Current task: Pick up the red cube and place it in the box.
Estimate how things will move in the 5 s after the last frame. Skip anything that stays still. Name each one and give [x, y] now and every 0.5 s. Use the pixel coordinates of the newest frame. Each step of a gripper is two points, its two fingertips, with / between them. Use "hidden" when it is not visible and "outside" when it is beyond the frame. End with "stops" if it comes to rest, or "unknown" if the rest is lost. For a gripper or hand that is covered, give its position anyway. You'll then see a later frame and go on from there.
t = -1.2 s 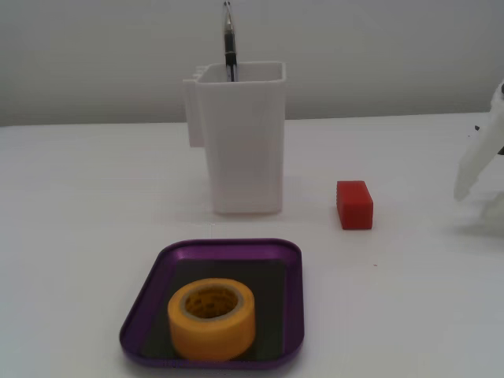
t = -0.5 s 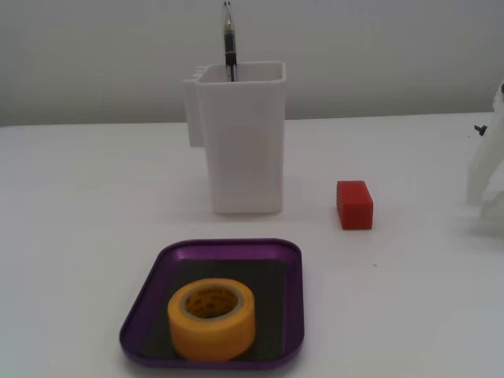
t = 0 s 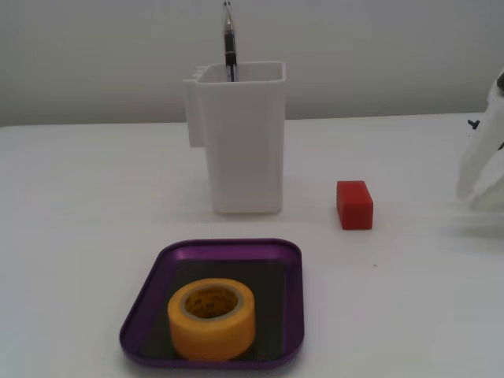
red cube: [354, 205] [354, 205] [354, 205] [354, 205] [355, 205] [357, 204] [365, 197] [394, 161] [407, 148] [395, 168] [341, 193]
white robot gripper: [461, 197]/[471, 208] [437, 158]/[446, 171] [391, 172]/[423, 184] [345, 185]/[401, 198] [321, 196]/[386, 207] [329, 202]/[383, 210] [341, 201]/[387, 206] [365, 168]/[416, 170] [372, 157]/[429, 159] [356, 176]/[418, 183] [305, 201]/[363, 212]

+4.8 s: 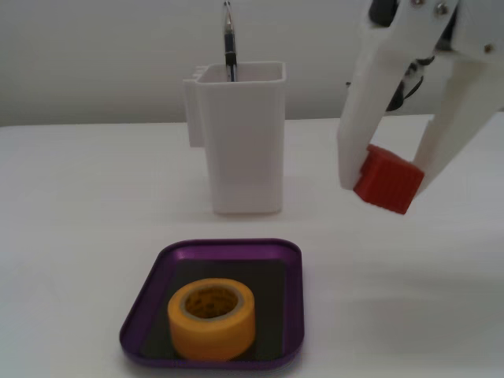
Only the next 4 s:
red cube: [388, 180] [271, 213] [263, 231] [256, 244] [249, 256] [243, 269] stops
white robot gripper: [346, 187]/[411, 198] [243, 220]/[291, 235] [235, 239]/[284, 253] outside outside outside outside [450, 134]/[454, 138] [443, 186]/[448, 190]

